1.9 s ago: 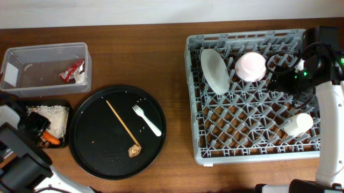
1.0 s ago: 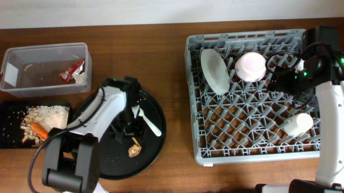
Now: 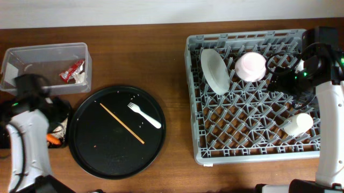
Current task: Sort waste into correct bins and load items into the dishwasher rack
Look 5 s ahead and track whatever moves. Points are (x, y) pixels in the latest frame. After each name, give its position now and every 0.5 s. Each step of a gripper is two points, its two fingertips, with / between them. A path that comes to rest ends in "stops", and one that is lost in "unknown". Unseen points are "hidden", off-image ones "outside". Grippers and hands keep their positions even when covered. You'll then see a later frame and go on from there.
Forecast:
wooden chopstick: (122, 123) (122, 123) (122, 123) (122, 123) (122, 123) (122, 123) (123, 123) (124, 124) (124, 124) (133, 119) (177, 93)
white plastic fork: (145, 115) (145, 115) (145, 115) (145, 115) (145, 115) (145, 116) (153, 115) (173, 109) stops
robot's left gripper: (63, 119)/(66, 116) (34, 146)/(38, 140) (37, 125)/(46, 111) (58, 135)/(73, 122) stops
robot's right gripper: (273, 88)/(303, 99) (273, 88)/(303, 99) (264, 86)/(295, 95) (145, 116)/(161, 97) (127, 116)/(139, 98) (132, 112)/(139, 104) (140, 109)/(145, 104) (200, 87)/(207, 85) (148, 114)/(160, 103) (126, 135)/(132, 128) (150, 113)/(150, 113)

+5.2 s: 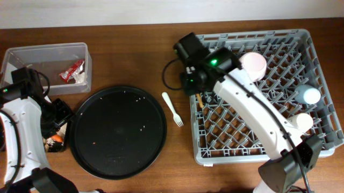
wooden chopstick: (195, 83) (202, 106) (204, 114) stops
white plastic fork: (173, 109) (173, 109) (173, 109) (173, 109) (173, 109) (186, 107) (203, 106) (201, 114) (199, 120) stops
robot's left gripper: (57, 133)/(72, 120) (57, 132)/(72, 120) (57, 132)/(72, 120) (57, 132)/(72, 120) (57, 133)/(72, 120) (57, 133)/(72, 120) (57, 132)/(72, 120) (65, 126)/(83, 115) (92, 120)/(120, 117) (79, 131)/(111, 130) (79, 131)/(111, 130)
robot's right gripper: (194, 86)/(194, 86) (204, 119)/(204, 119) (174, 97)/(186, 90) (167, 111)/(177, 104) (171, 112)/(173, 111) (173, 95)/(174, 95) (202, 106)/(202, 106) (205, 97)/(219, 96) (242, 94)/(270, 96) (255, 131)/(287, 131) (253, 126)/(285, 123)

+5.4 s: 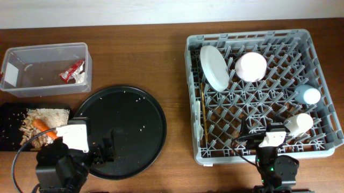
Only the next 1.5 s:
robot's left gripper: (79, 131)/(111, 130) (79, 131)/(111, 130) (85, 122)/(116, 123) (88, 122)/(117, 122)

